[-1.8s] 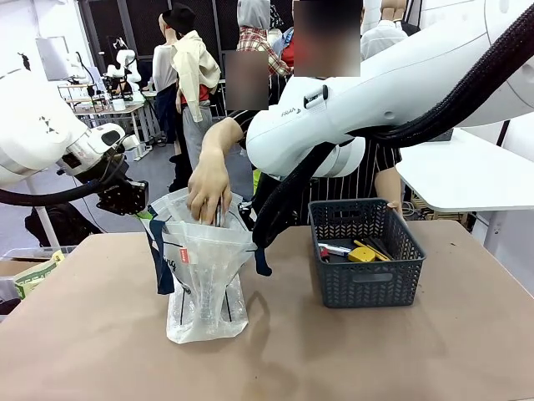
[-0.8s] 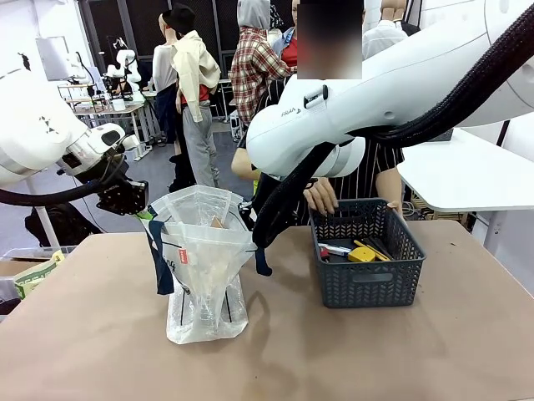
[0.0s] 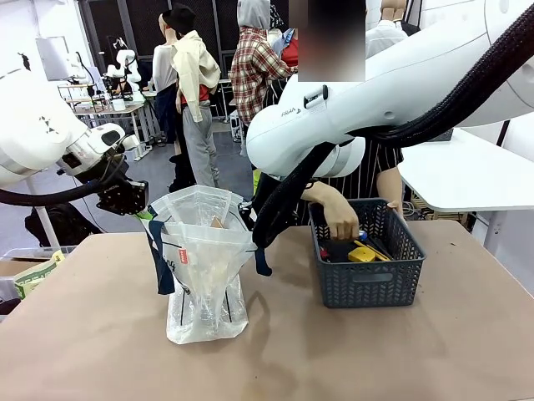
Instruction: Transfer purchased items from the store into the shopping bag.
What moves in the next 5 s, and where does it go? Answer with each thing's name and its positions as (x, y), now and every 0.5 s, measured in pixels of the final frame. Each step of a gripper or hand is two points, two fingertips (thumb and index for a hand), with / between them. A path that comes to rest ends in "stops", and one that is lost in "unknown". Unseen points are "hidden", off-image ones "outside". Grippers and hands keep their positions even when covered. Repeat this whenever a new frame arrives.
yellow tape measure: (361, 256) (360, 256) (358, 257) (329, 238) (281, 206) (234, 175) (221, 234) (214, 270) stops
white and blue marker: (350, 234) (354, 240) (357, 246) (329, 231) (280, 201) (231, 172) hidden hidden hidden hidden hidden
thin yellow and black tool: (373, 251) (373, 251) (373, 251) (340, 235) (285, 207) (229, 179) hidden hidden hidden hidden hidden
small red and black item: (325, 254) (325, 254) (325, 254) (325, 254) (325, 254) (325, 254) (325, 254) (325, 254) (325, 254) (327, 246) (332, 226)
hand on the left: (355, 235)/(349, 239) (352, 242)/(358, 248) (348, 249)/(367, 256) (323, 234)/(339, 242) (284, 206)/(286, 213) (244, 178)/(233, 184) (232, 204)/(209, 211) (225, 220)/(195, 228) outside (327, 240)/(332, 246) (330, 226)/(338, 227)

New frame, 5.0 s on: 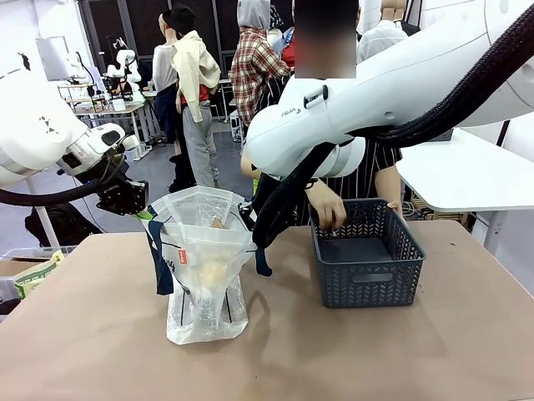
translucent shopping bag with blue handles: (204, 266) (204, 266) (204, 266) (204, 266) (200, 266) (196, 270) (194, 275) stops
dark gray plastic basket: (365, 253) (365, 253) (365, 253) (364, 251) (358, 237) (364, 204) (403, 186) (423, 172) (442, 157) (455, 157) (467, 160)
yellow tape measure: (214, 272) (214, 272) (214, 272) (213, 272) (210, 270) (206, 269) (200, 270) (196, 270) (193, 271) stops
small red and black item: (332, 226) (265, 215) (211, 206) hidden hidden hidden hidden hidden hidden hidden hidden
left gripper: (153, 216)/(150, 220) (153, 216)/(150, 220) (153, 216)/(150, 220) (156, 216)/(152, 220) (174, 211)/(160, 222) (189, 200)/(171, 218) (197, 204)/(180, 221) (199, 206)/(184, 224) (202, 209)/(188, 227) (207, 212)/(193, 229) (213, 214)/(198, 231)
right gripper: (253, 231)/(256, 234) (253, 231)/(256, 234) (253, 231)/(256, 234) (249, 231)/(252, 233) (229, 227)/(232, 230) (211, 226)/(215, 229) (198, 223)/(202, 226) (193, 223)/(196, 226) (187, 223)/(191, 226) (185, 224)/(188, 226) (183, 225)/(186, 227)
hand on the left: (330, 226)/(338, 227) (269, 210)/(268, 214) (220, 198)/(212, 203) outside (315, 195)/(308, 219) (314, 173)/(317, 187) (350, 161)/(368, 173) (383, 152)/(404, 161) (416, 142)/(440, 149) (434, 144)/(458, 152) (448, 149)/(472, 158)
hand on the right: (388, 205)/(402, 224) (388, 205)/(402, 224) (388, 205)/(402, 224) (386, 203)/(399, 222) (377, 191)/(390, 209) (367, 162)/(375, 173) (380, 149)/(389, 151) (390, 143)/(404, 145) (400, 137)/(418, 138) (414, 137)/(429, 139) (428, 137)/(439, 141)

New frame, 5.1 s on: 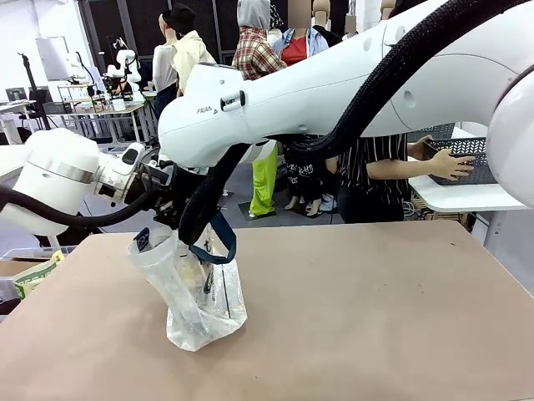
translucent shopping bag with blue handles: (194, 279) (194, 280) (192, 280) (191, 280) (190, 280) (188, 279) (186, 277) (184, 275) (183, 275) (174, 273) (143, 265)
yellow tape measure: (190, 272) (190, 275) (188, 279) (187, 280) (186, 282) (184, 282) (182, 283) (178, 285) (177, 285) (172, 288) (151, 285)
left gripper: (214, 215)/(199, 231) (222, 218)/(205, 234) (219, 223)/(213, 230) (218, 224)/(213, 229) (217, 224)/(213, 228) (216, 223)/(213, 227) (214, 223)/(211, 227) (212, 222)/(208, 226) (209, 223)/(206, 227) (197, 219)/(193, 223) (160, 203)/(156, 207)
right gripper: (183, 225)/(186, 227) (183, 225)/(186, 227) (184, 226)/(188, 229) (182, 225)/(187, 229) (179, 223)/(191, 228) (180, 216)/(214, 221) (235, 199)/(282, 205) (327, 176)/(379, 182) (376, 174)/(425, 184) (384, 175)/(432, 187) (382, 174)/(431, 186)

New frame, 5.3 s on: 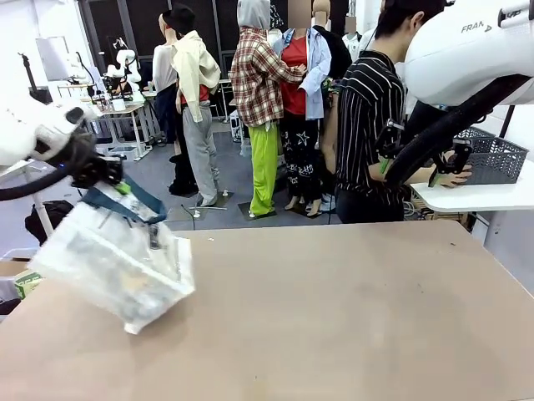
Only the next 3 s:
translucent shopping bag with blue handles: (117, 258) (46, 255) (40, 272) stops
yellow tape measure: (133, 282) (48, 279) (41, 296) (39, 300) stops
left gripper: (130, 190)/(126, 194) (48, 181)/(43, 185) (34, 195)/(20, 198) (80, 175)/(54, 182) (140, 148)/(104, 160) (170, 183)/(135, 195) (187, 224)/(157, 235)
hand on the left: (454, 152)/(471, 167) (454, 152)/(472, 167) (456, 162)/(469, 172) (456, 166)/(467, 174) stops

